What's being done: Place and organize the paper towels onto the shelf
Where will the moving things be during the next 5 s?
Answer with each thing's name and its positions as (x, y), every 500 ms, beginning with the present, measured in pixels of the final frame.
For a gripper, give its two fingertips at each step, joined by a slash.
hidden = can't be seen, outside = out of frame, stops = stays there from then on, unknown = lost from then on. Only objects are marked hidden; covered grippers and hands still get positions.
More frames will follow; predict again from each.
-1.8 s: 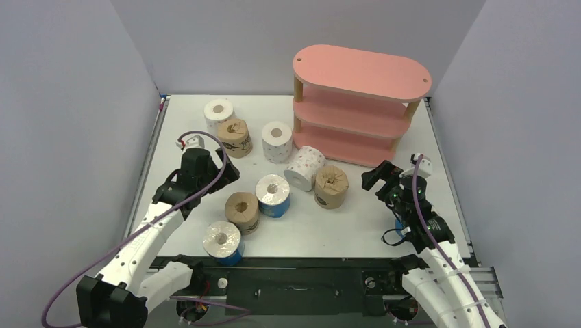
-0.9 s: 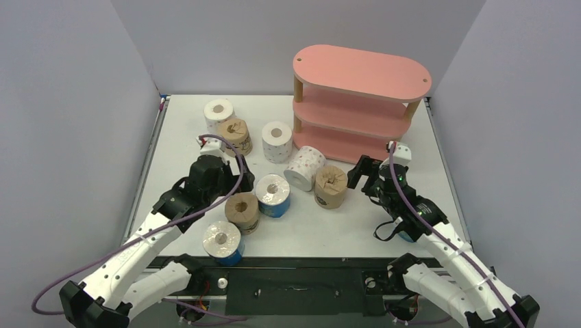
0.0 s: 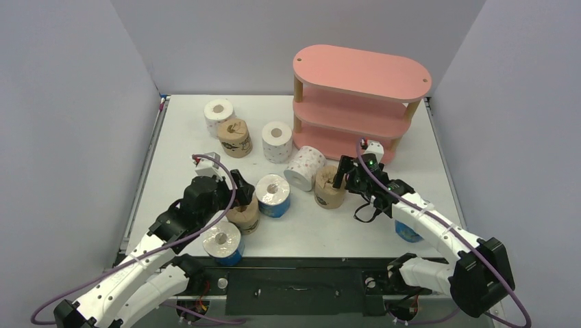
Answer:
brown paper-wrapped roll: (330, 187) (330, 187) (330, 187) (341, 178) (351, 169) (362, 147) (383, 115) (414, 86) (424, 69) (419, 64) (415, 64)
robot's left gripper: (228, 190)/(253, 186) (229, 190)/(254, 187) (230, 194)/(255, 190) (229, 194)/(254, 189) (229, 185)/(254, 180) (232, 167)/(256, 161) (225, 159)/(250, 152) (229, 167)/(252, 159) (232, 173)/(253, 166) (233, 181)/(253, 173) (233, 182)/(254, 174)
robot's right gripper: (335, 178)/(358, 183) (334, 180)/(353, 184) (335, 180)/(349, 183) (340, 183)/(349, 185) (357, 166)/(368, 168) (370, 143)/(382, 145) (398, 107)/(411, 113) (434, 77)/(446, 87) (441, 61)/(450, 72) (432, 55)/(441, 66) (430, 53)/(440, 66)

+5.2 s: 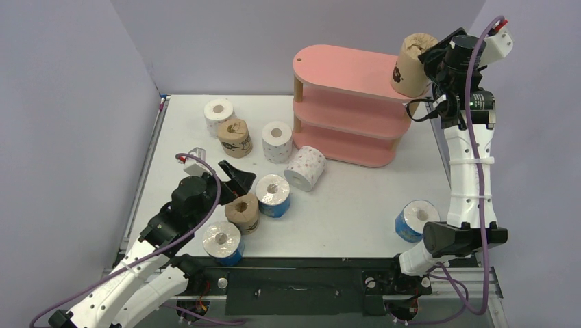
robot's right gripper: (430, 50)/(442, 66) (422, 46)/(441, 71) (434, 36)/(453, 64) (416, 70)/(442, 85) (422, 77)/(451, 93) (410, 72)/(438, 86) (403, 75)/(429, 87) (401, 73)/(427, 84) (445, 45)/(462, 67) (438, 33)/(444, 55) (435, 34)/(440, 55)

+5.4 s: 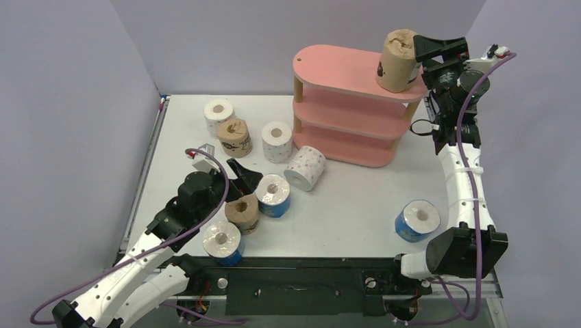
brown paper-wrapped roll: (399, 61) (391, 61) (384, 61) (379, 61) (363, 60) (353, 58) (340, 54) (331, 51) (326, 51) stops
robot's right gripper: (416, 37)/(424, 57) (391, 43)/(402, 62) (417, 43)/(424, 64) (400, 43)/(405, 63) (381, 43)/(387, 63) (374, 41)/(379, 62) (359, 35)/(364, 56) (349, 32)/(356, 52) (340, 31)/(347, 51) (356, 36)/(363, 56) (378, 64)/(389, 82)

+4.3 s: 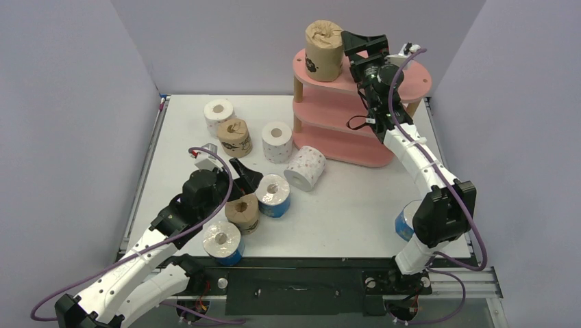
brown paper-wrapped roll: (242, 213) (242, 213) (242, 213) (242, 213) (242, 213) (242, 213) (242, 213) (239, 191) (288, 189) (314, 204) (325, 211)
robot's left gripper: (239, 181)/(261, 174) (237, 179)/(259, 172) (231, 174)/(255, 167) (220, 187)/(247, 181) (211, 199)/(236, 194) (217, 205)/(241, 200) (225, 208)/(240, 205) (223, 190)/(231, 189) (269, 179)/(277, 181) (308, 197)/(316, 200) (311, 199)/(327, 206)
robot's right gripper: (344, 33)/(351, 52) (377, 47)/(385, 68) (355, 120)/(376, 130) (329, 187)/(358, 189) (333, 194)/(359, 195) (332, 195)/(357, 197) (334, 196)/(359, 198) (338, 195)/(363, 197) (353, 186)/(380, 190) (366, 186)/(394, 198) (366, 190)/(393, 203)

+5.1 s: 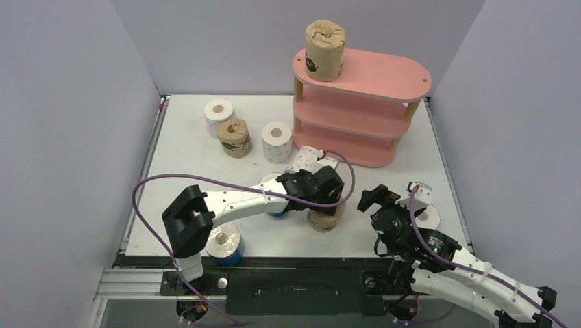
brown paper-wrapped roll: (326, 211) (326, 211) (326, 211) (326, 211) (326, 211) (341, 189) (384, 114) (377, 68) (375, 63) (372, 64) (368, 64)
robot's left gripper: (308, 198)/(331, 207) (274, 182)/(304, 184) (245, 191)/(270, 186) (244, 188)/(269, 184) (244, 193)/(269, 189) (242, 191)/(267, 186) (247, 184)/(271, 180) (244, 183)/(267, 179) (247, 185)/(270, 181) stops
robot's right gripper: (364, 191)/(391, 204) (347, 195)/(375, 203) (329, 202)/(355, 206) (329, 204)/(349, 208) (332, 206)/(342, 208) (349, 184)/(359, 186) (397, 108)/(409, 114) (389, 66)/(400, 73) (386, 61)/(397, 67) (384, 62)/(394, 68) (378, 63)/(389, 69)

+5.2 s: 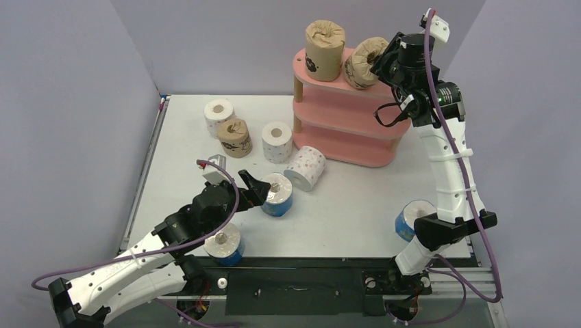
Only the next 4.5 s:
robot's right gripper: (378, 60)/(389, 67) (377, 54)/(393, 64) (375, 50)/(396, 64) (380, 60)/(403, 72) (378, 62)/(399, 71) (367, 69)/(390, 76) (363, 73)/(386, 80) (357, 75)/(380, 80) (351, 75)/(374, 80) (357, 77)/(382, 83)

